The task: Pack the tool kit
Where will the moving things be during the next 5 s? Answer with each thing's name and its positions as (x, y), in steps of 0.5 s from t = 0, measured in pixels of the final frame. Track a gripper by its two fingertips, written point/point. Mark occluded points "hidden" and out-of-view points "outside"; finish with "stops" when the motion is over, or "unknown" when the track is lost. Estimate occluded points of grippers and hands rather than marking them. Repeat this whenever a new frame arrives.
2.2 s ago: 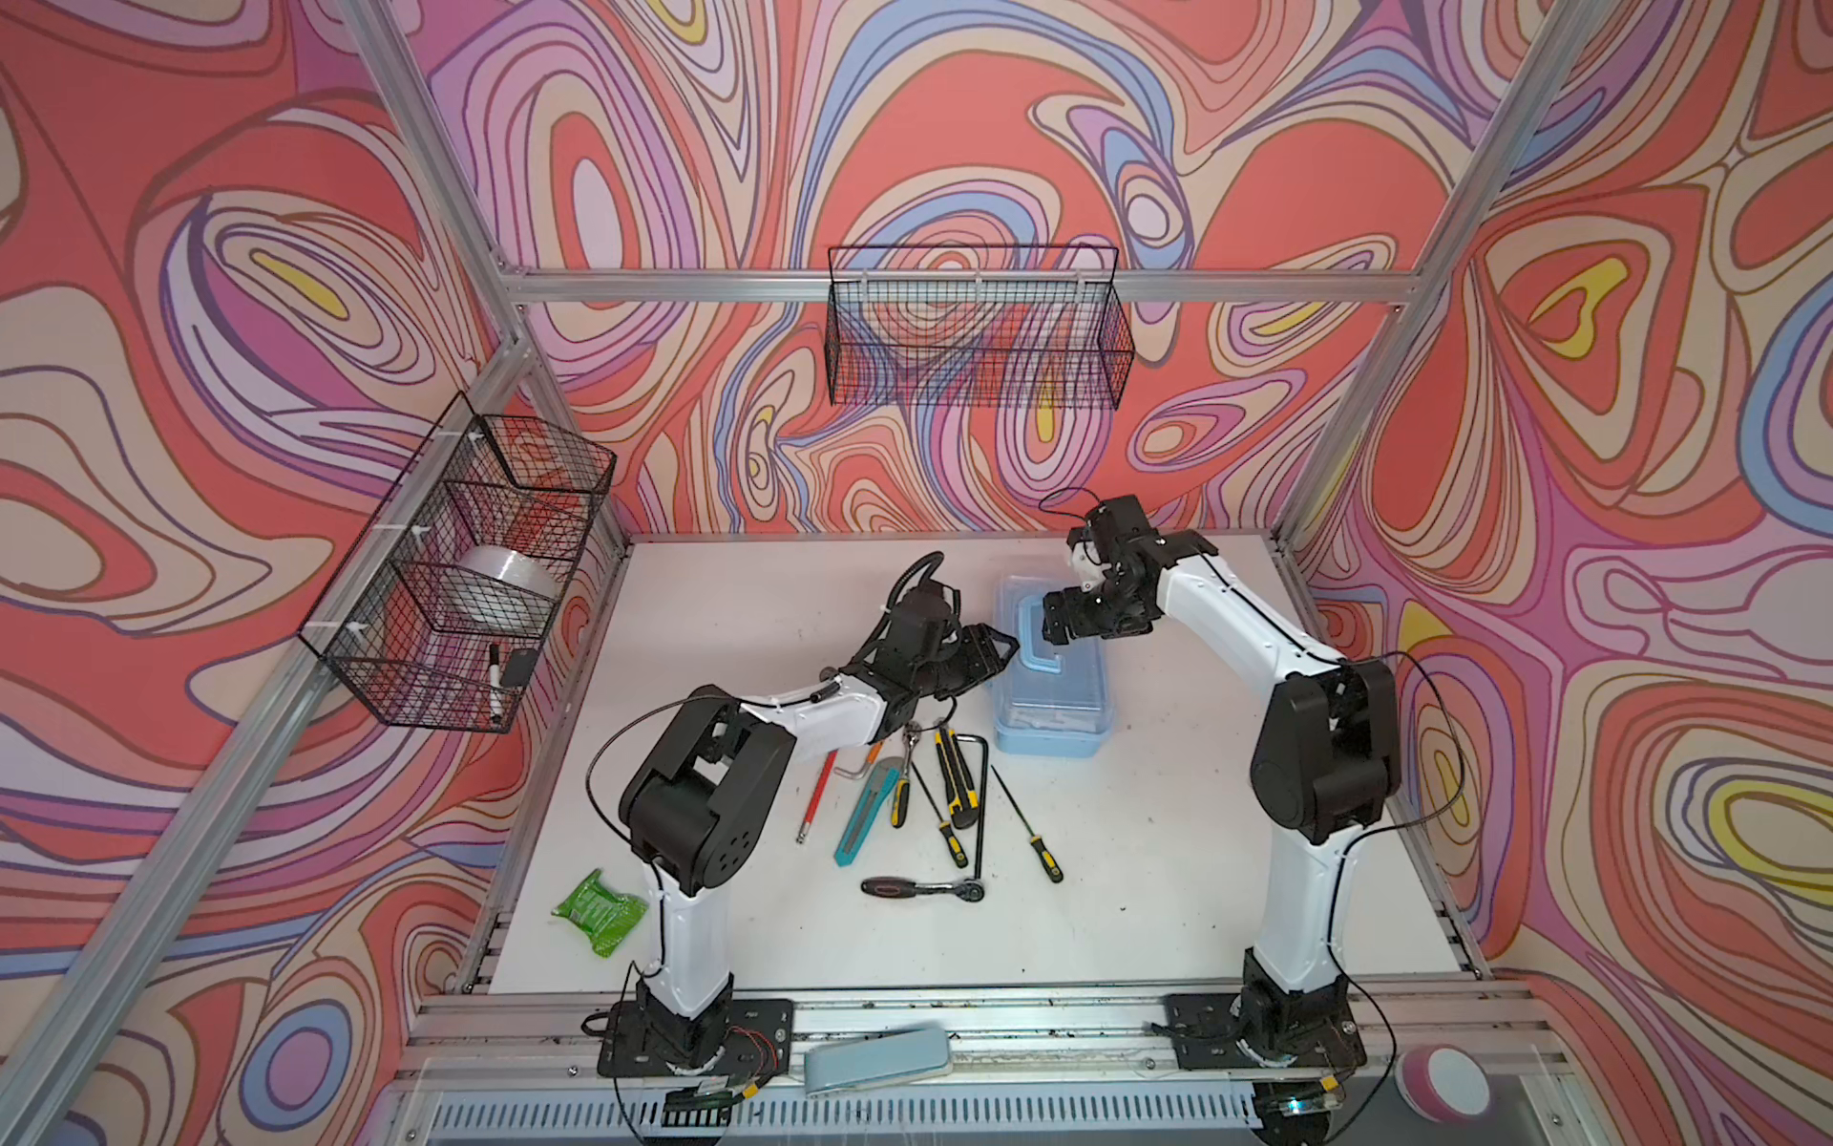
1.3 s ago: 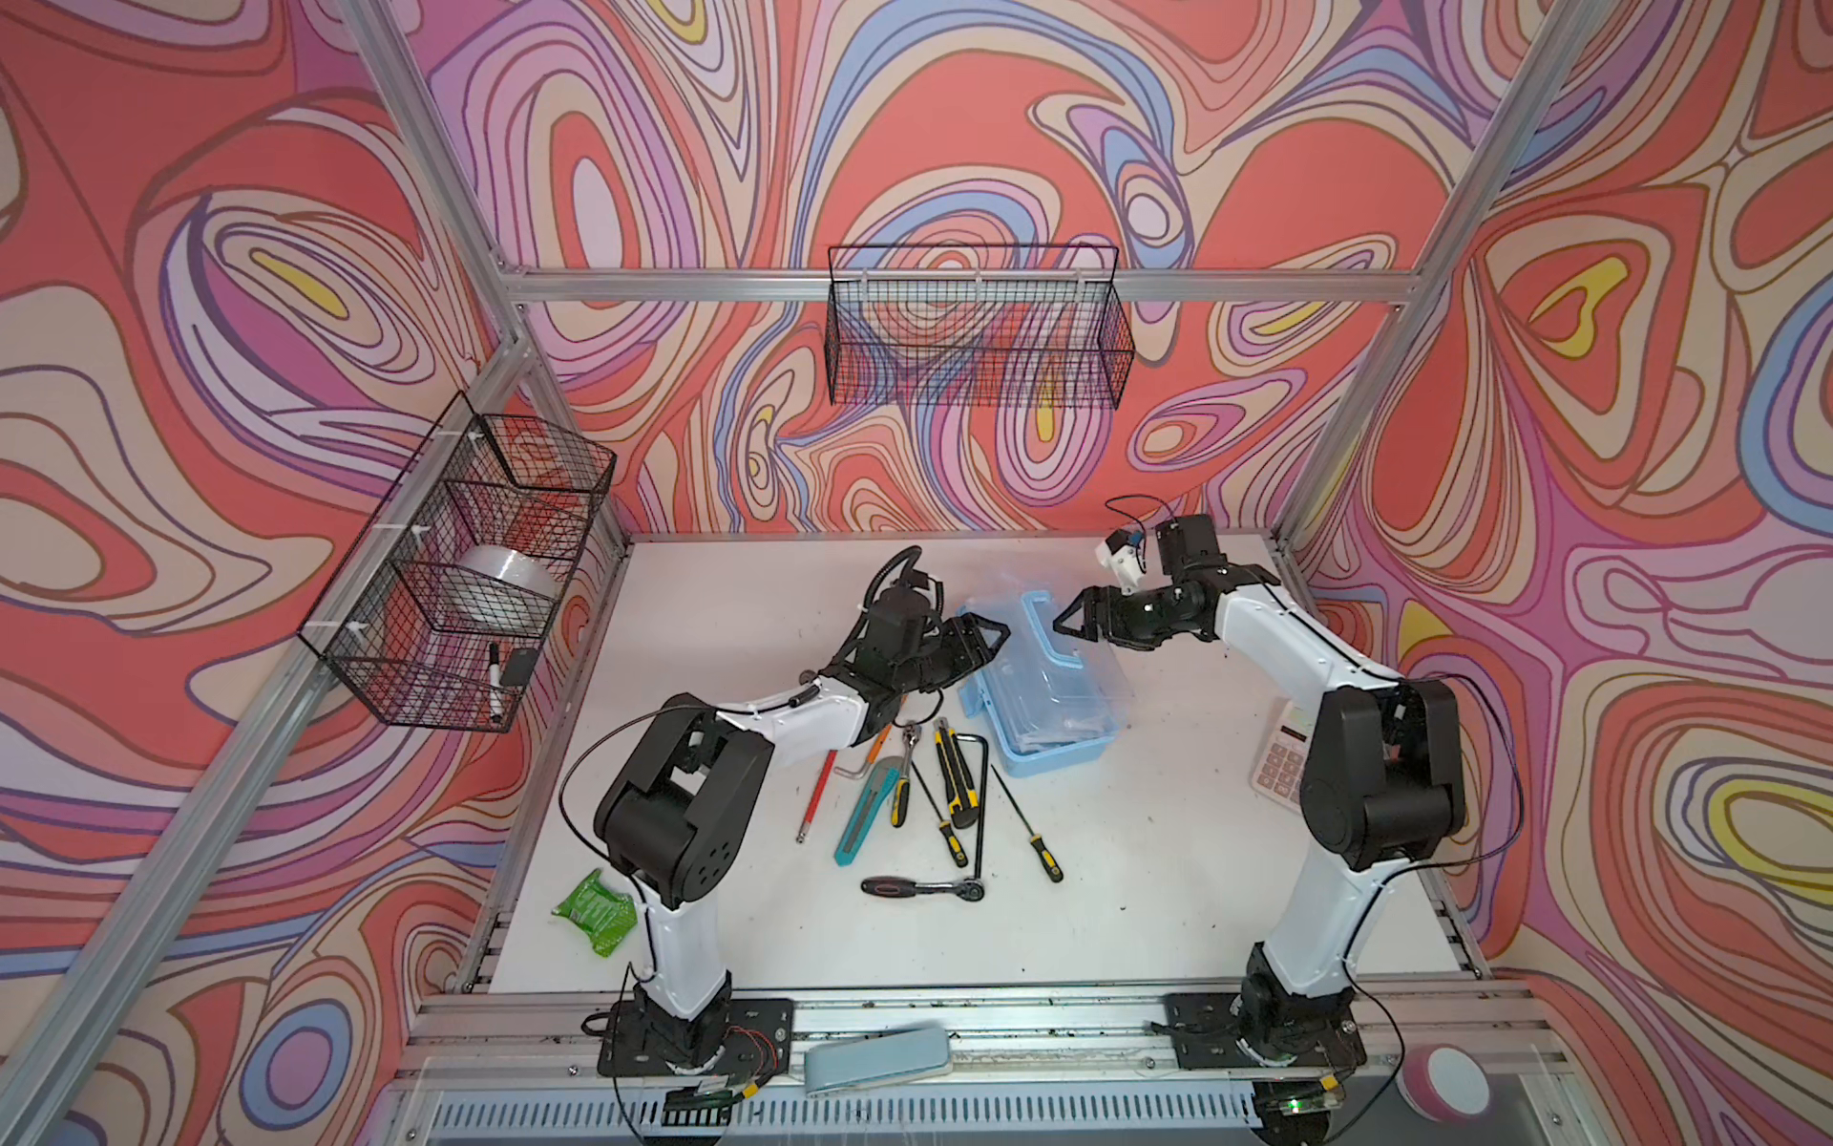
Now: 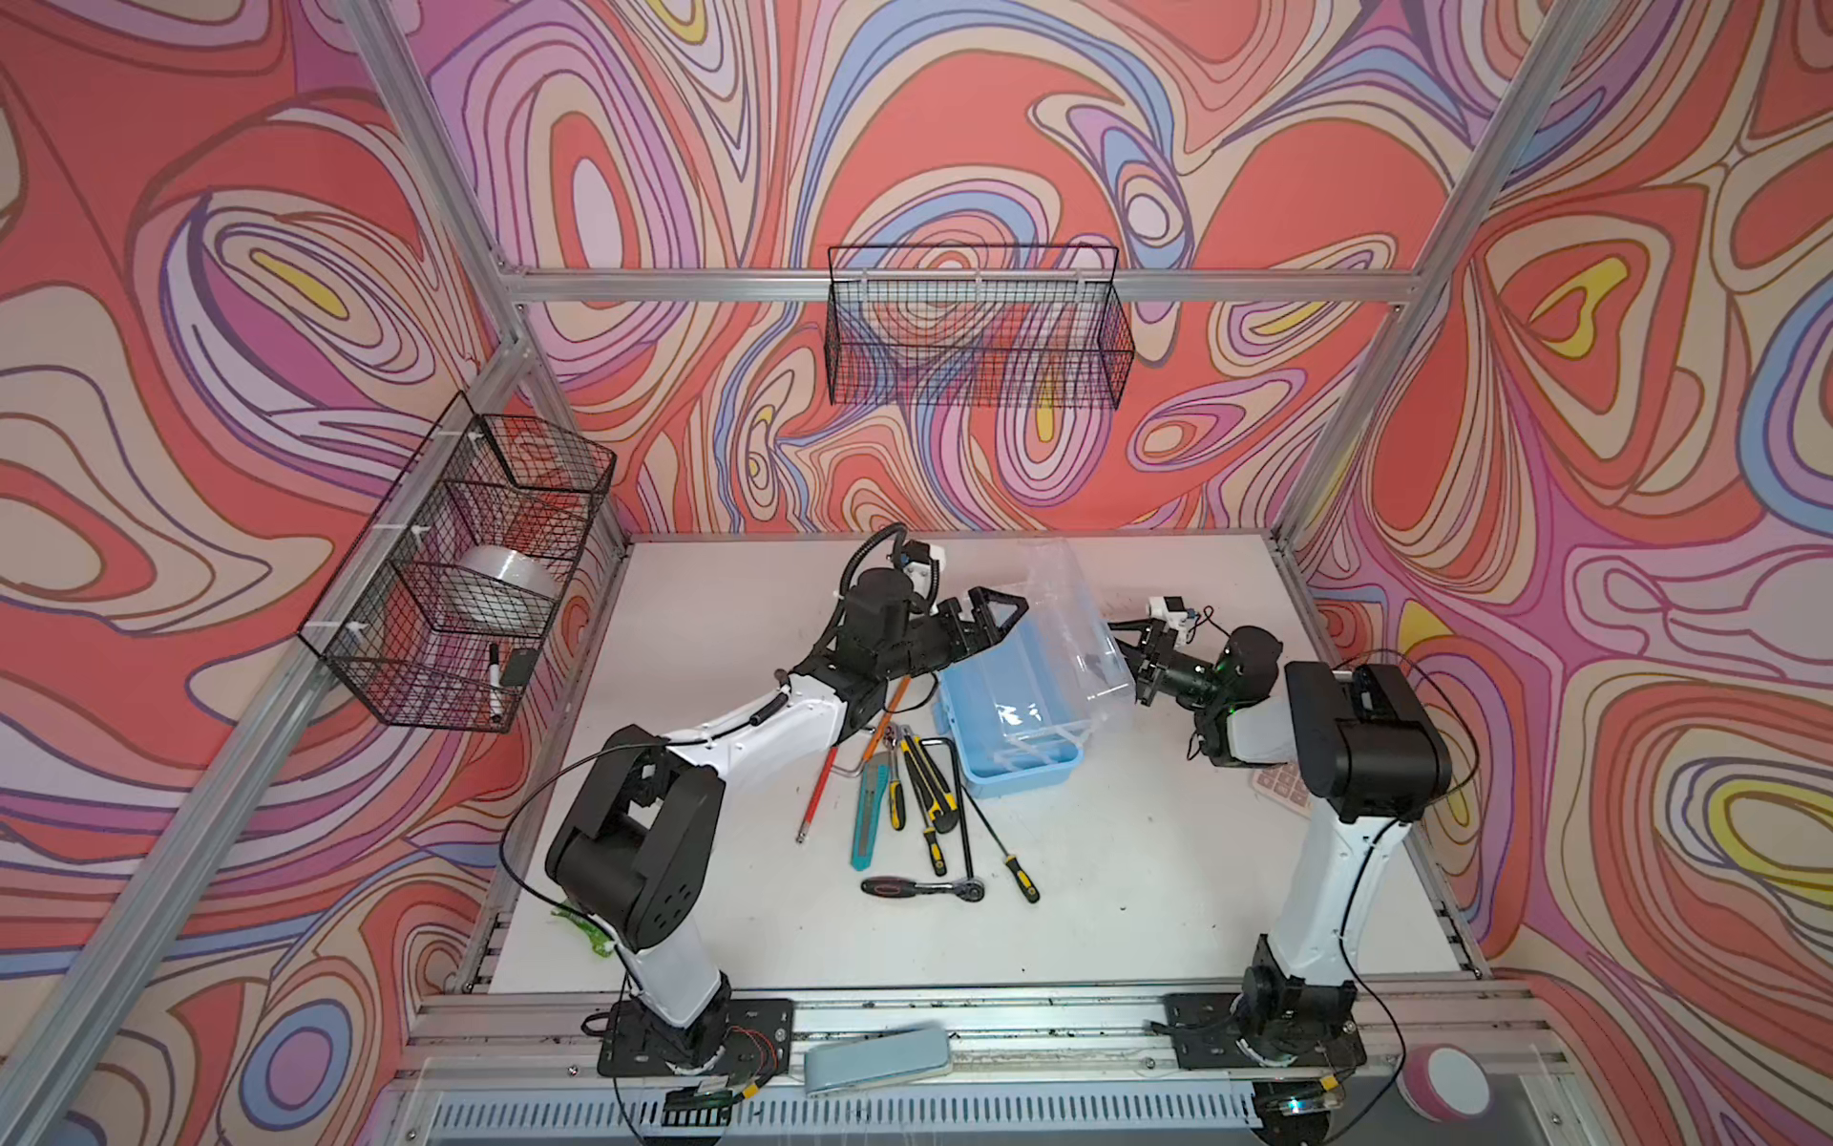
blue toolbox with clear lid: (1031, 682) (1048, 668) (1051, 665) (1050, 664) (1044, 658) (1036, 640) (1022, 632) (1022, 644) (1026, 660) (1028, 662) (1043, 660)
robot's left gripper: (983, 628)/(1025, 606) (976, 639)/(1020, 613) (990, 619)/(1026, 595) (1065, 604)/(1098, 582) (1093, 590)/(1111, 577) (1109, 587)/(1111, 586) (1106, 586)/(1109, 585) (1106, 604)/(1123, 594) (1062, 627)/(1102, 608) (898, 646)/(945, 620) (923, 679)/(966, 659)
robot's right gripper: (1093, 629)/(1085, 658) (1118, 625)/(1106, 655) (1120, 621)/(1107, 651) (1113, 619)/(1101, 649) (1114, 616)/(1100, 647) (1116, 611)/(1106, 642) (1140, 620)/(1151, 660) (1181, 633)/(1215, 671) (1205, 633)/(1246, 668) (1146, 641)/(1179, 660) (1144, 642)/(1175, 658)

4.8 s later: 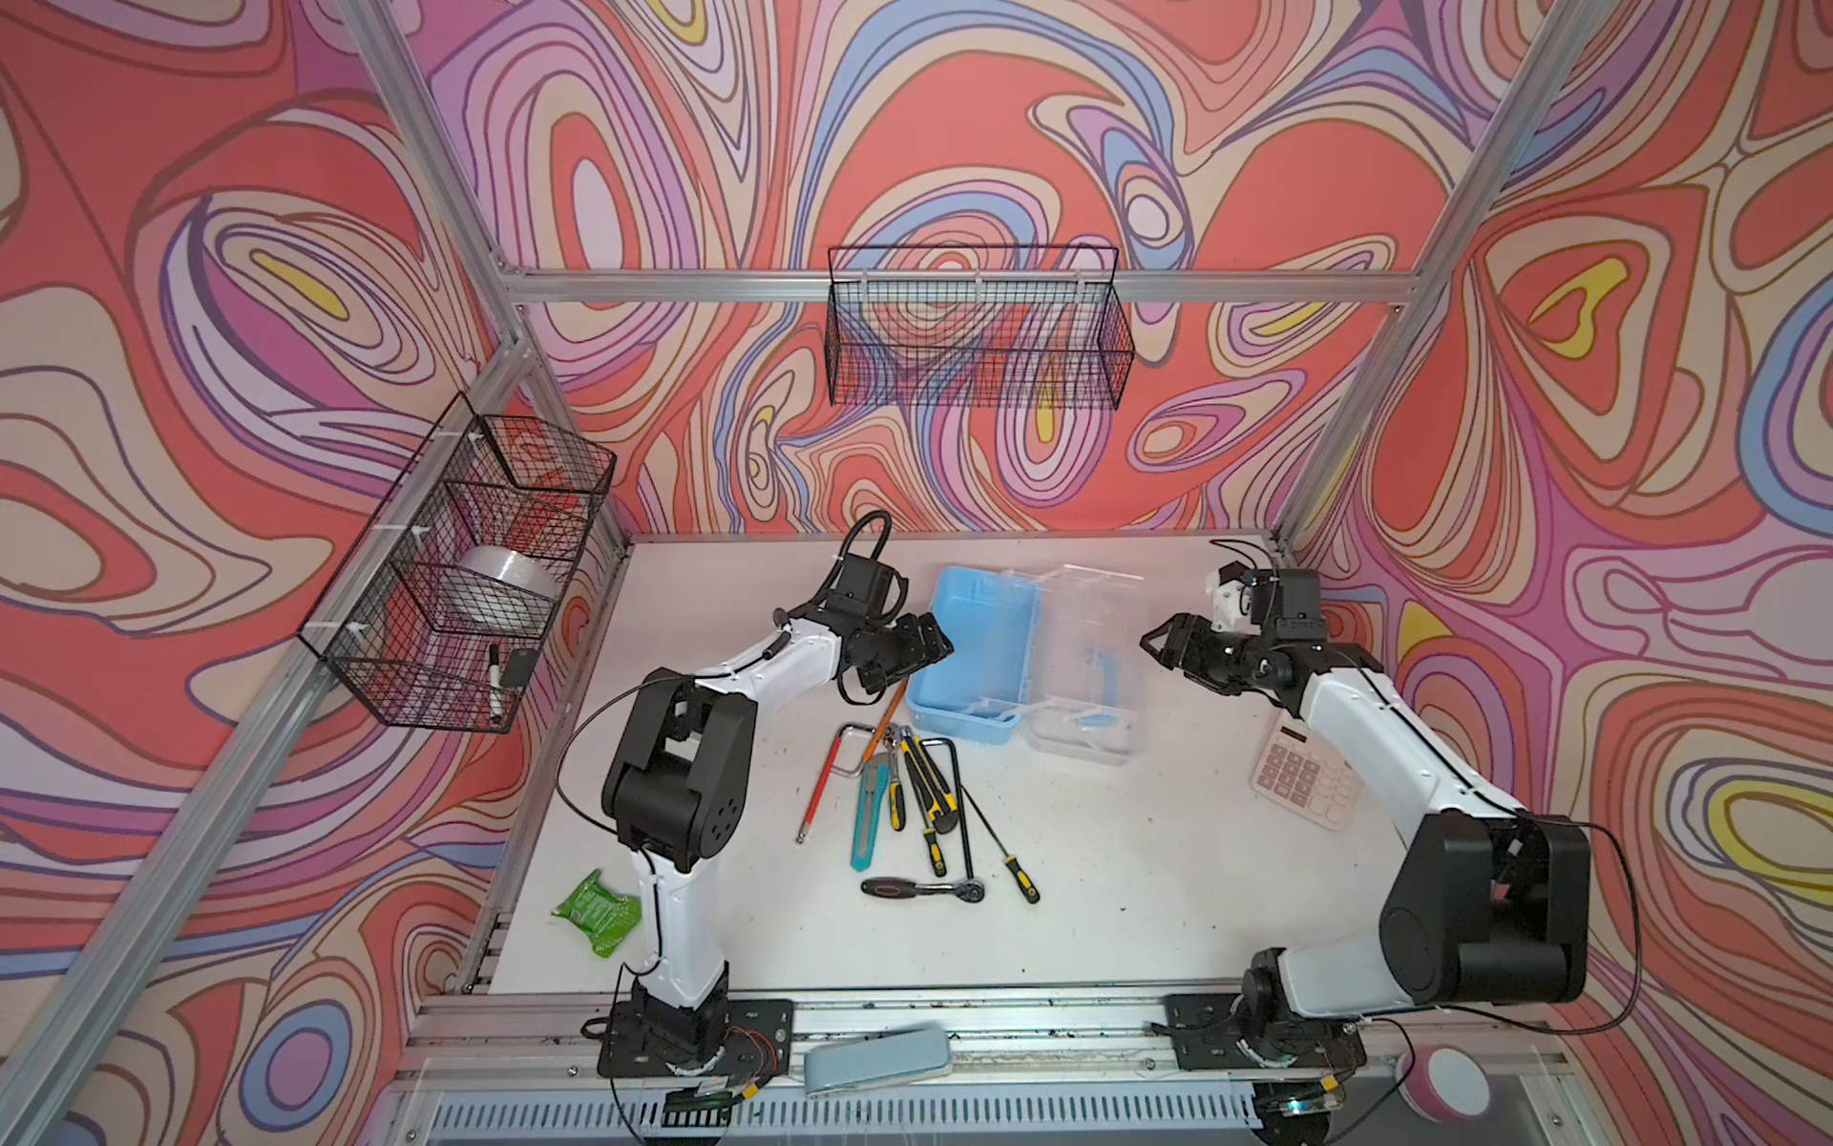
blue toolbox with clear lid: (1028, 662) (1074, 656) stops
ratchet with red-black handle: (922, 888) (922, 888) (922, 888) (922, 888) (922, 888) (922, 888) (922, 888) (921, 890) (932, 803) (1113, 612) (1135, 610)
robot's left gripper: (907, 673)/(952, 649) (969, 684)/(1007, 670) (954, 704)/(1006, 686) (827, 726)/(882, 694) (757, 767)/(808, 722) (754, 775)/(804, 729) (751, 789)/(801, 742) (750, 788)/(799, 741) (742, 797)/(797, 754) (826, 793)/(880, 782) (851, 802)/(899, 796)
robot's right gripper: (1143, 641)/(1174, 657) (1150, 644)/(1185, 661) (1132, 649)/(1166, 659) (960, 800)/(990, 774) (933, 881)/(946, 845) (917, 898)/(924, 864) (924, 910)/(927, 885) (924, 893)/(924, 893) (920, 838)/(920, 838) (1106, 601)/(1106, 601) (1129, 620)/(1129, 620)

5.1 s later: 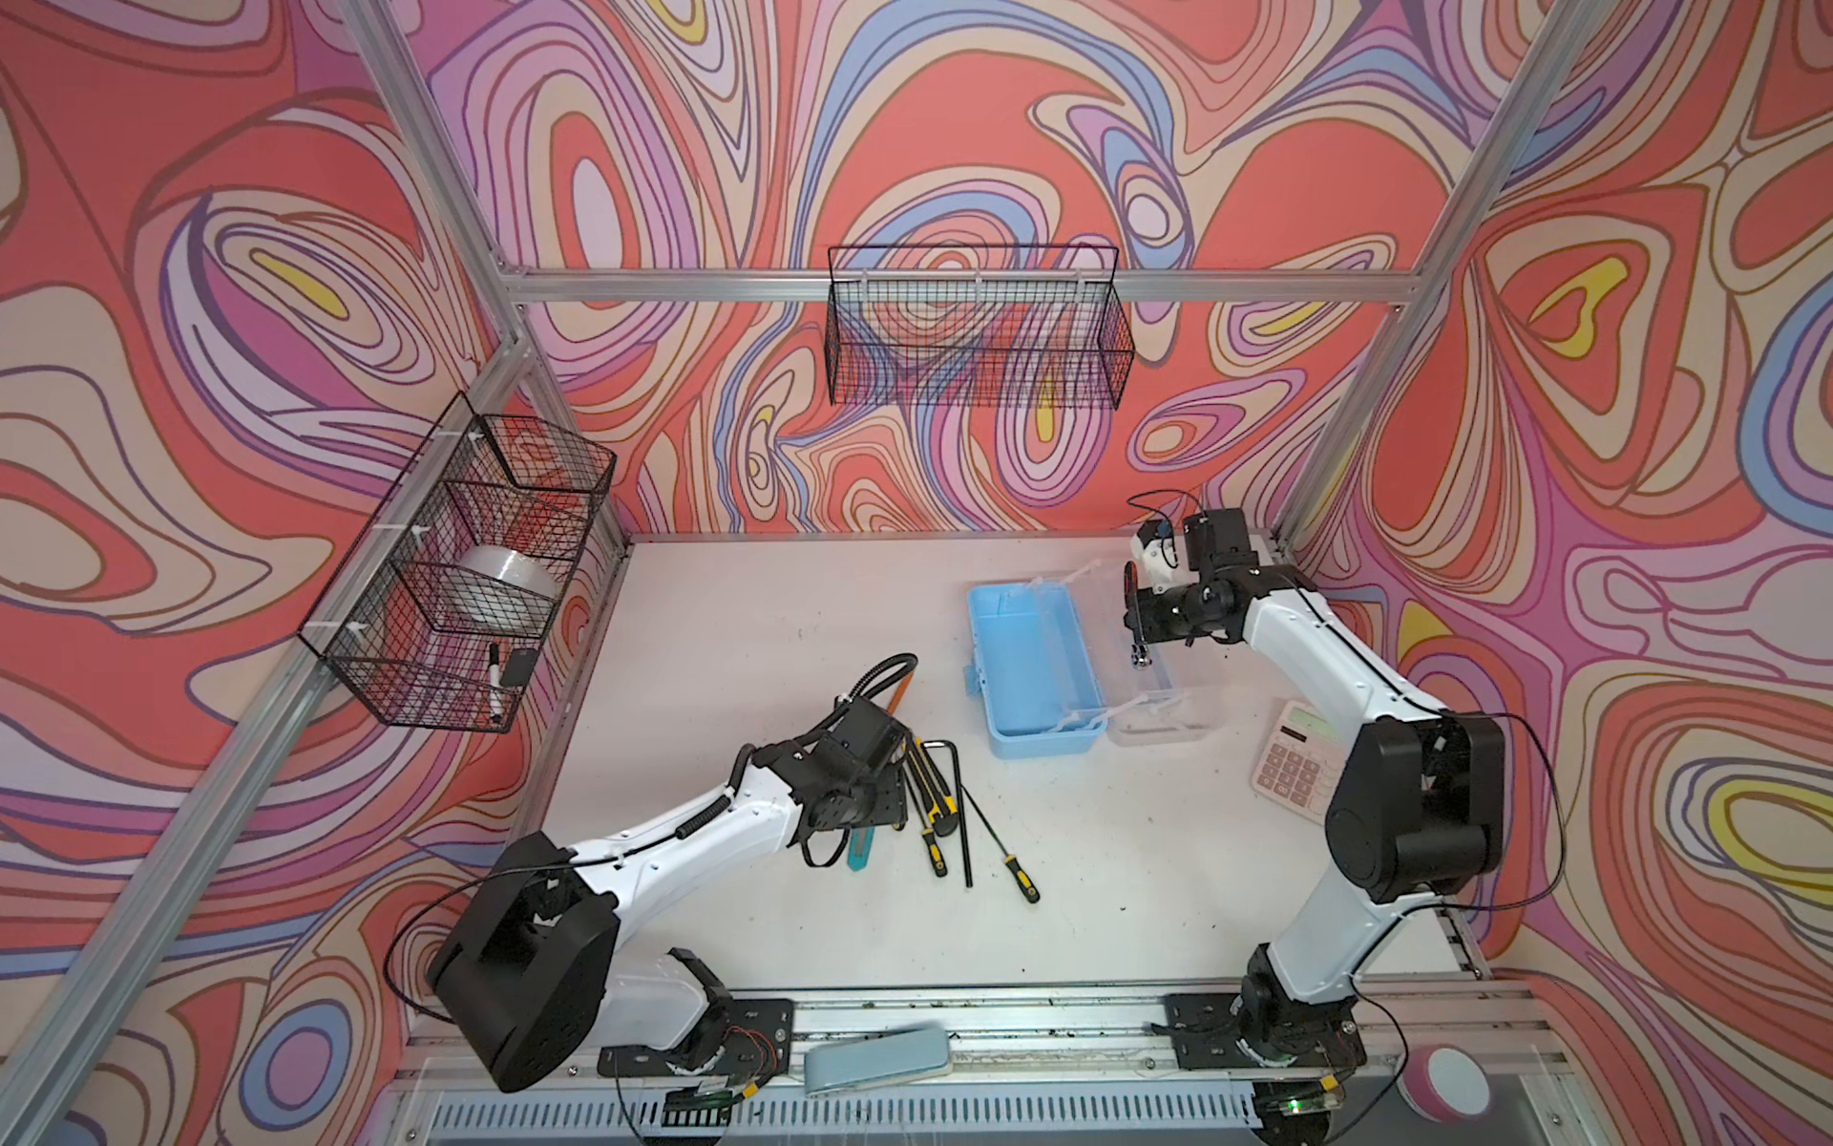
robot's left gripper: (851, 802)/(899, 796) (854, 809)/(897, 804) (872, 796)/(909, 791) (888, 798)/(908, 795) (897, 794)/(905, 792) (904, 778)/(905, 778) (878, 792)/(896, 788) (826, 796)/(861, 783) (811, 807)/(850, 792) (803, 813)/(845, 797) (794, 820)/(839, 804)
robot's right gripper: (1128, 621)/(1128, 621) (1123, 632)/(1123, 631) (1113, 632)/(1134, 631) (1122, 605)/(1156, 604) (1124, 608)/(1160, 607) (1076, 635)/(1098, 639) (958, 683)/(981, 682) (904, 742)/(925, 737) (895, 759)/(910, 755) (894, 760)/(903, 758) (893, 754)/(895, 754)

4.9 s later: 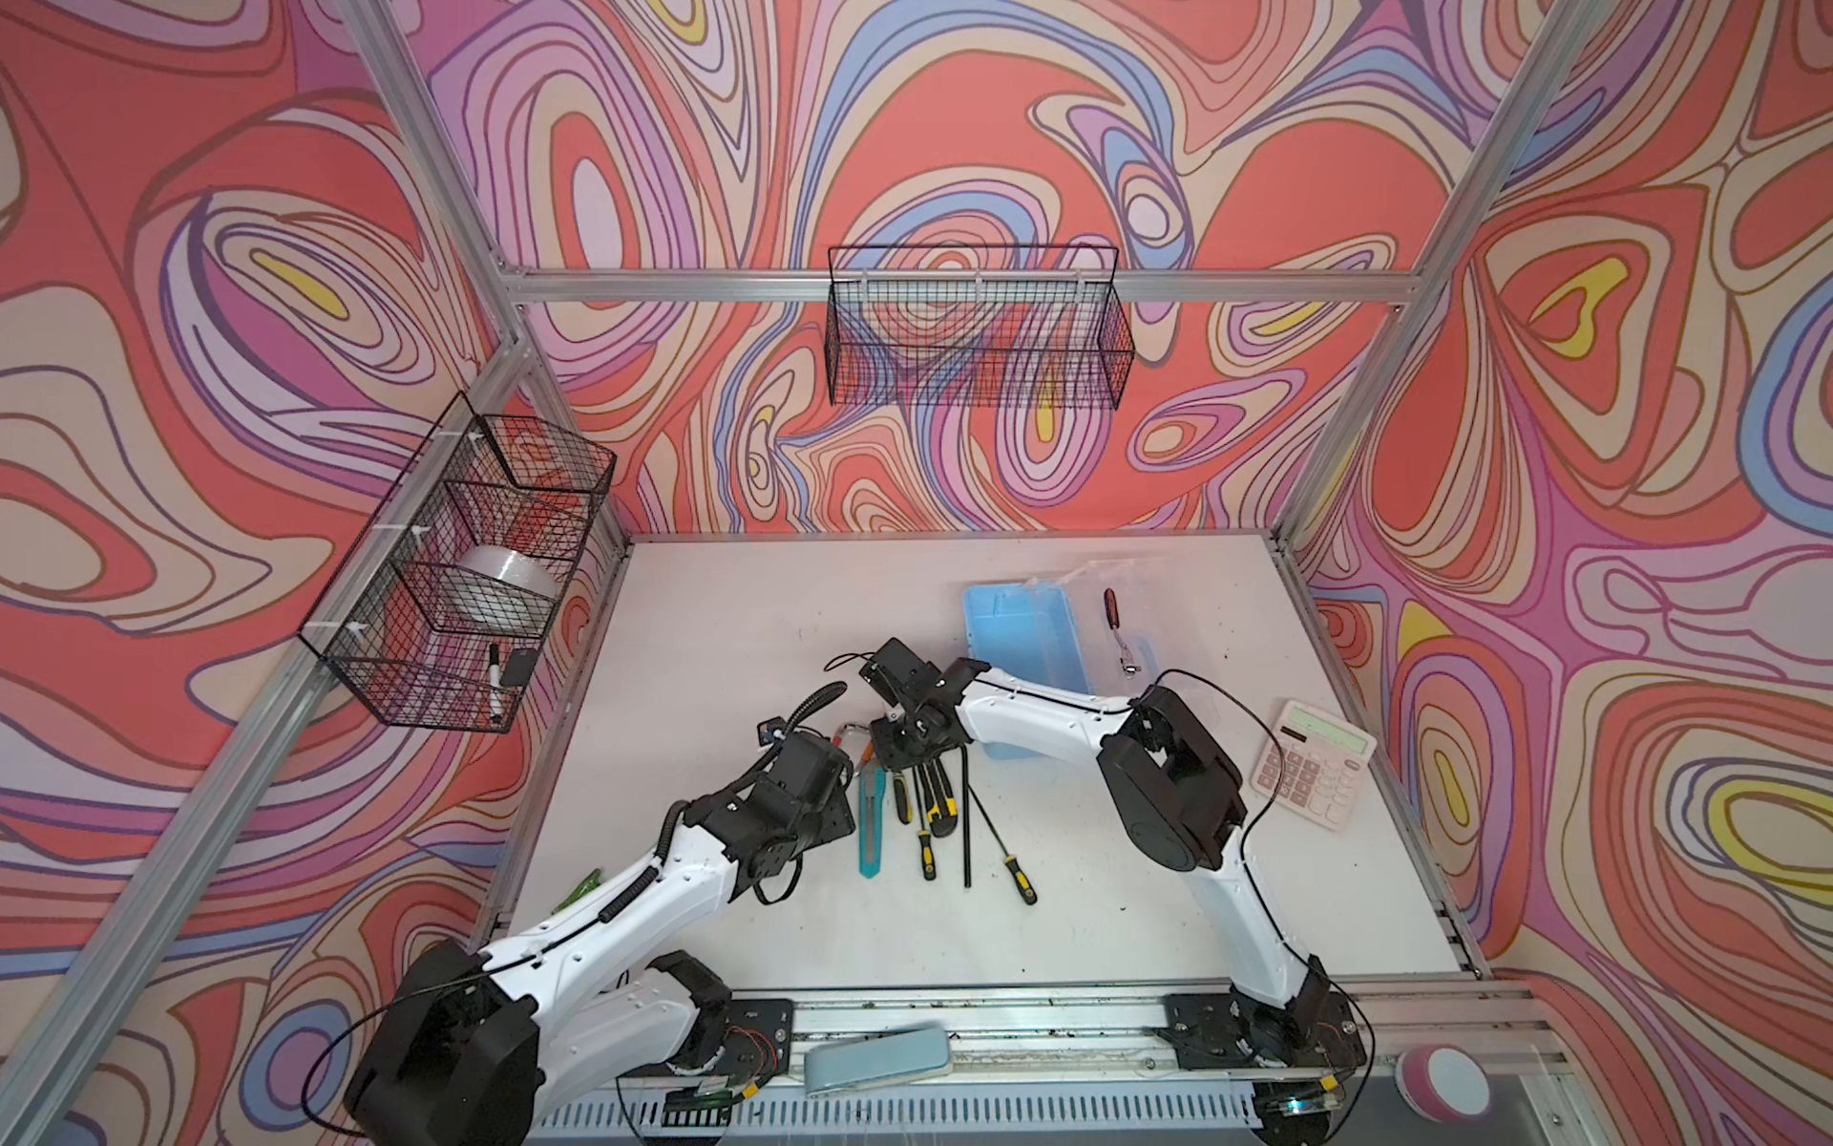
small ratchet with yellow-black handle: (899, 779) (909, 761) (916, 696) (1137, 636) (1170, 641) (1159, 628) (1149, 627) (1144, 635) hidden (1143, 639) (1143, 639)
robot's left gripper: (796, 818)/(841, 802) (794, 818)/(839, 803) (807, 815)/(851, 802) (848, 809)/(906, 801) (873, 807)/(936, 802) (876, 808)/(939, 804) (878, 809)/(940, 806) (878, 808)/(942, 805) (871, 805)/(940, 800) (847, 798)/(920, 790) (832, 808)/(905, 797)
robot's right gripper: (889, 755)/(898, 752) (893, 755)/(894, 754) (903, 705)/(905, 705) (1123, 602)/(1125, 602) (1168, 615)/(1170, 615) (1146, 601)/(1148, 601) (1131, 617)/(1132, 617) (1119, 602)/(1152, 605) (1063, 691)/(1100, 693) (1011, 851)/(1047, 849) (1005, 877)/(1026, 876)

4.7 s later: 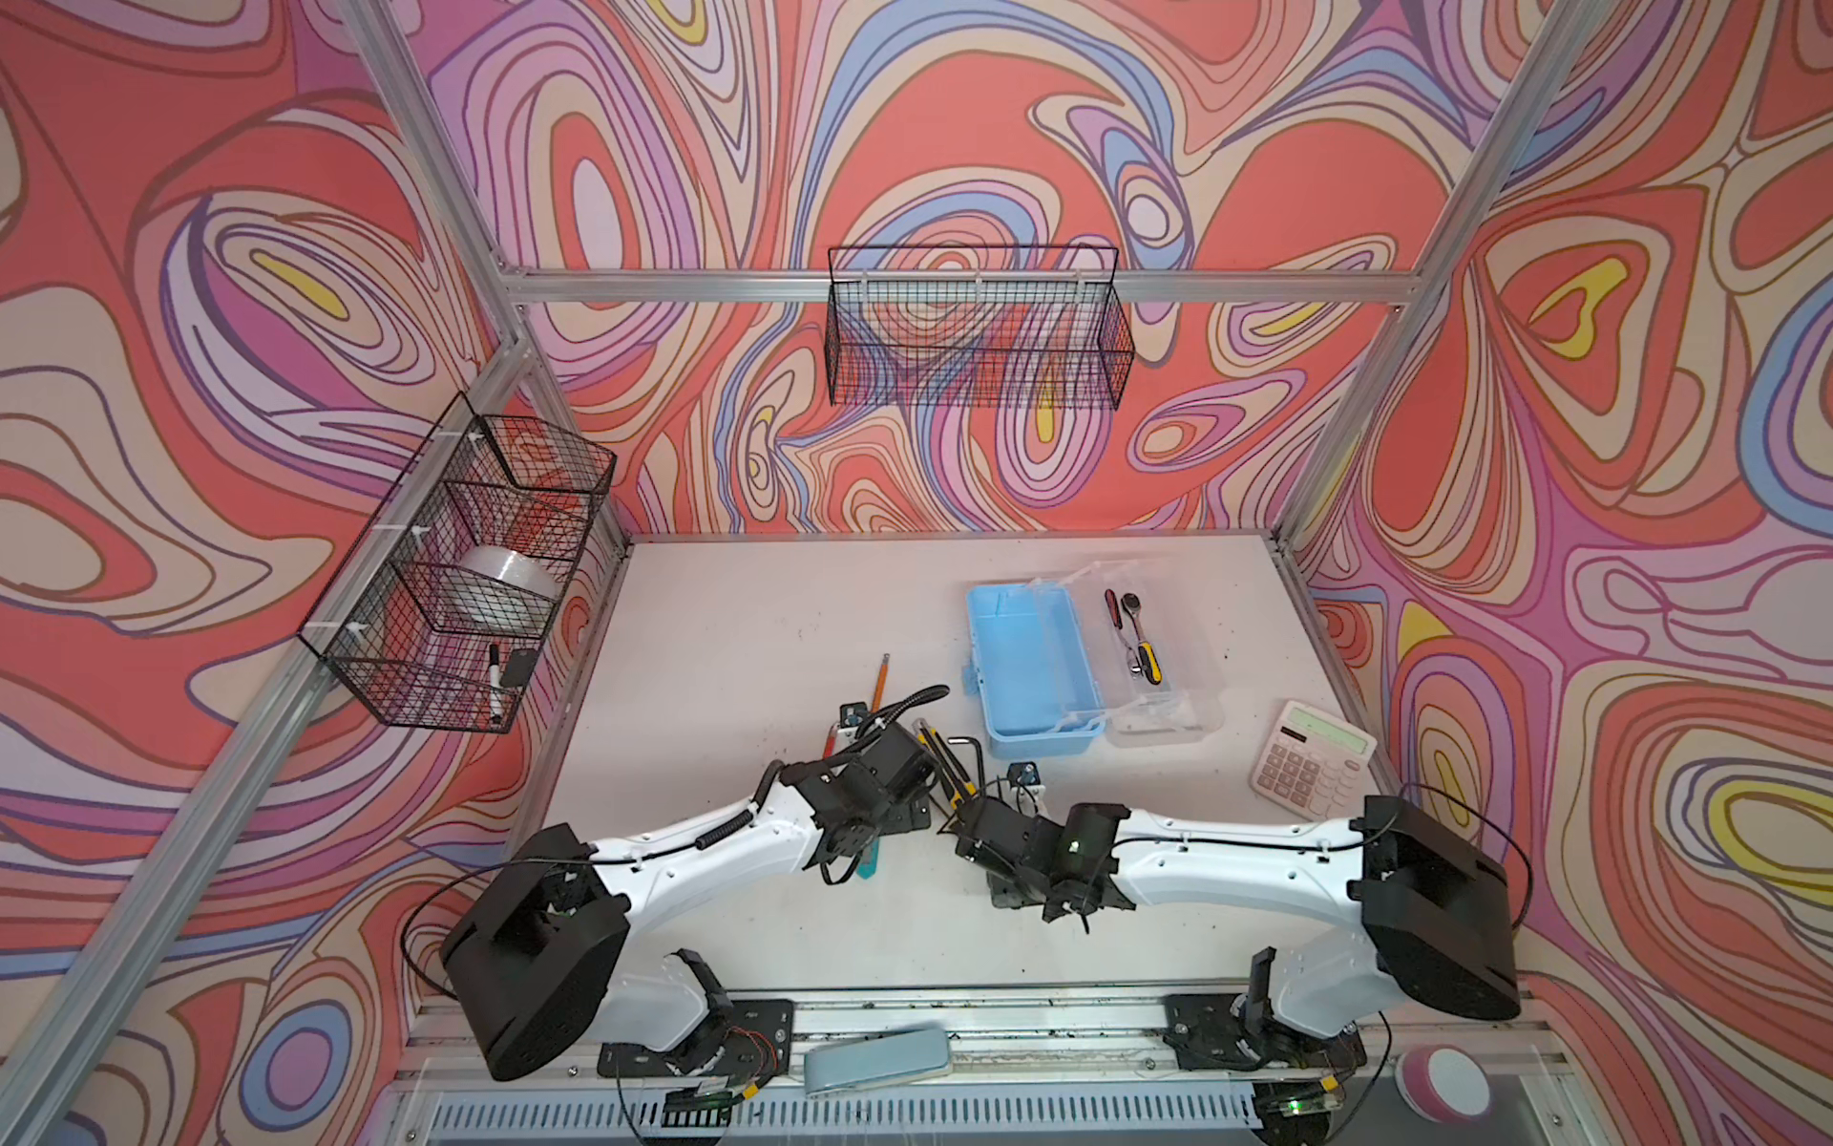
long yellow-black screwdriver: (1008, 848) (1008, 848) (1027, 811) (1086, 725) (1168, 624) (1163, 608) (1166, 623) (1166, 642) stops
robot's left gripper: (839, 803)/(911, 793) (830, 809)/(903, 798) (827, 809)/(900, 798) (829, 812)/(902, 803) (845, 809)/(917, 804) (847, 811)/(919, 806) (863, 809)/(929, 805) (895, 825)/(956, 826) (932, 827)/(978, 829) (923, 838)/(954, 839) (926, 840)/(932, 841)
robot's right gripper: (1002, 869)/(1032, 867) (1008, 880)/(1022, 879) (1040, 880)/(1046, 880) (1105, 739)/(1112, 739) (1169, 659)/(1175, 659) (1173, 642)/(1179, 641) (1172, 654)/(1177, 653) (1163, 657)/(1192, 656) (1168, 643)/(1200, 644) stops

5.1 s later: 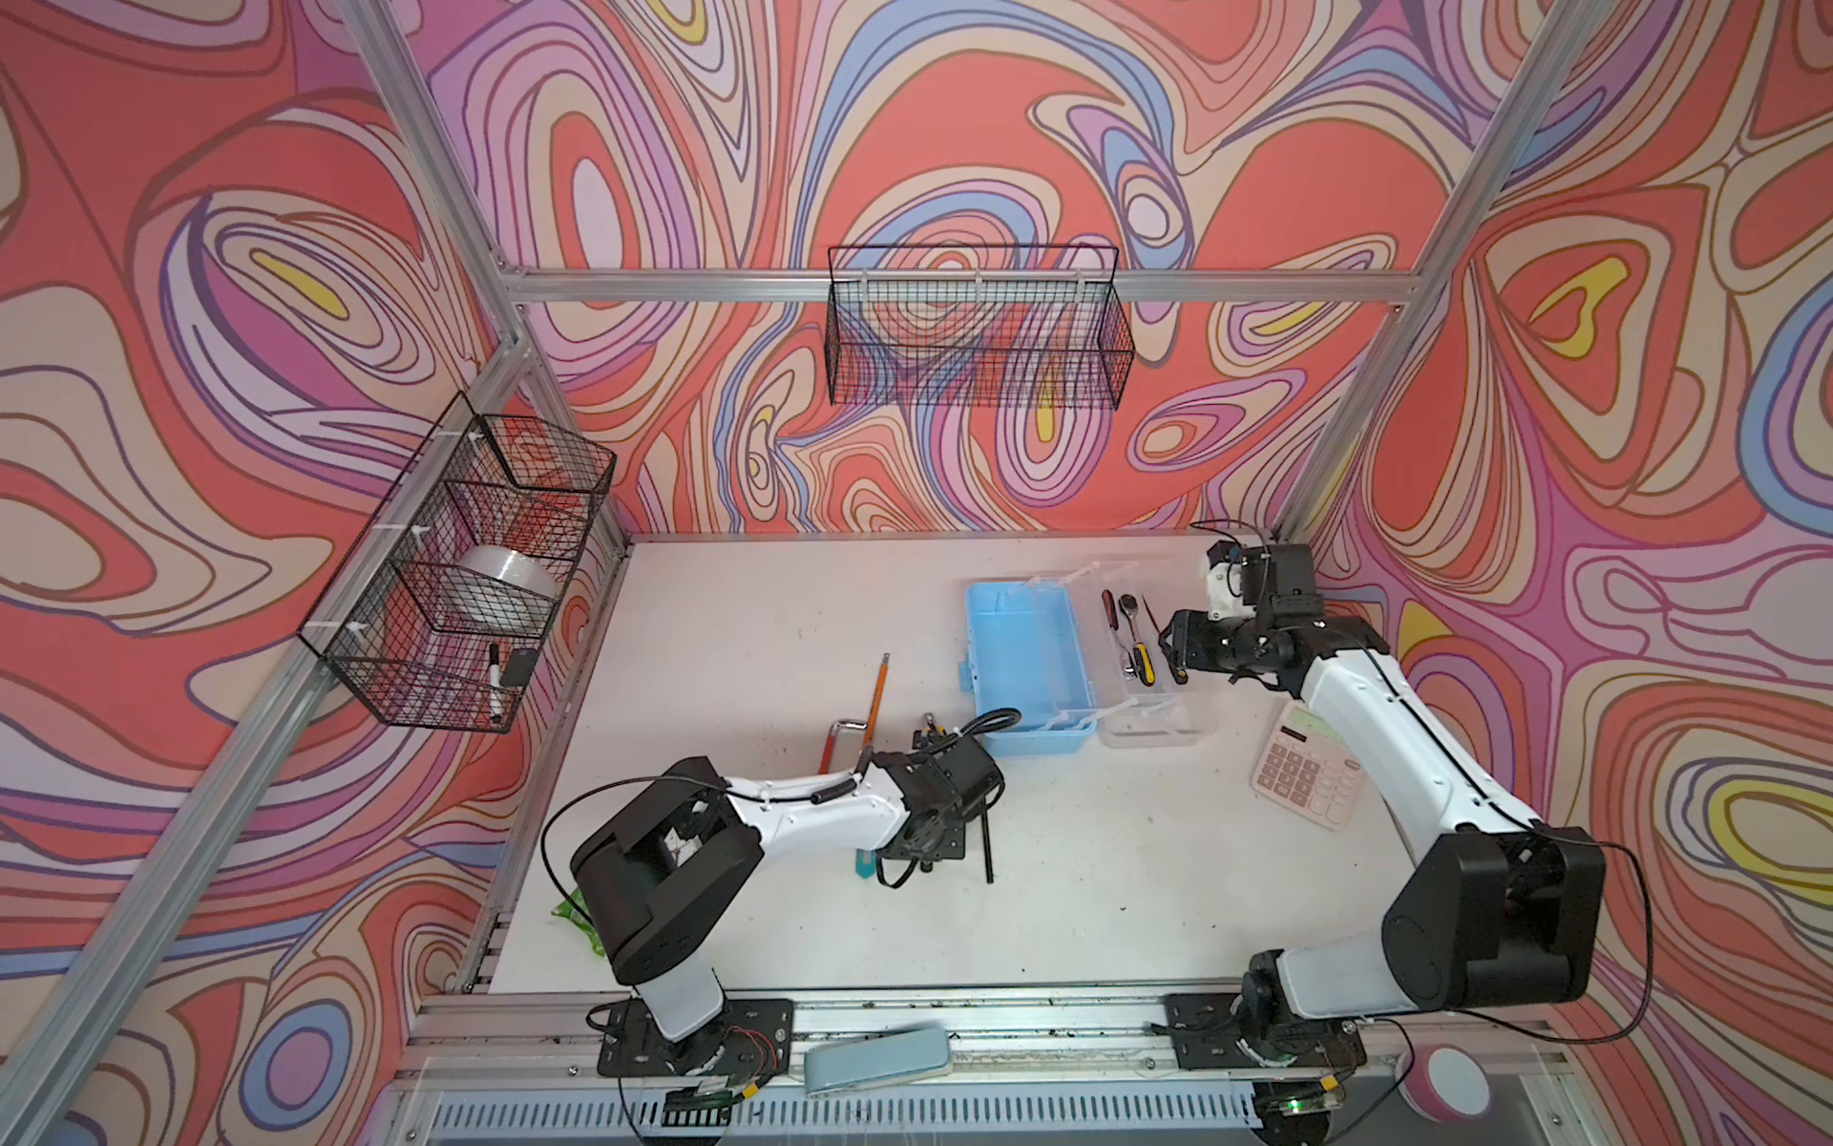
short yellow-black screwdriver: hidden hidden hidden hidden hidden (1097, 682) (1147, 653) (1184, 633) stops
robot's left gripper: (927, 841)/(930, 841) (913, 846)/(919, 846) (920, 824)/(925, 824) (969, 795)/(973, 796) (994, 783)/(999, 784) (939, 786)/(995, 784) (860, 805)/(924, 798) (834, 810)/(899, 801) (821, 806)/(888, 795) (812, 809)/(876, 797) (833, 829)/(883, 824)
robot's right gripper: (1162, 639)/(1197, 643) (1126, 661)/(1152, 670) (1035, 705)/(1057, 712) (992, 719)/(1011, 724) (979, 729)/(990, 732) (1011, 714)/(1011, 714) (1161, 596)/(1161, 596) (1178, 583)/(1178, 583) (1172, 608)/(1172, 608) (1154, 618)/(1178, 613) (1158, 588)/(1194, 585)

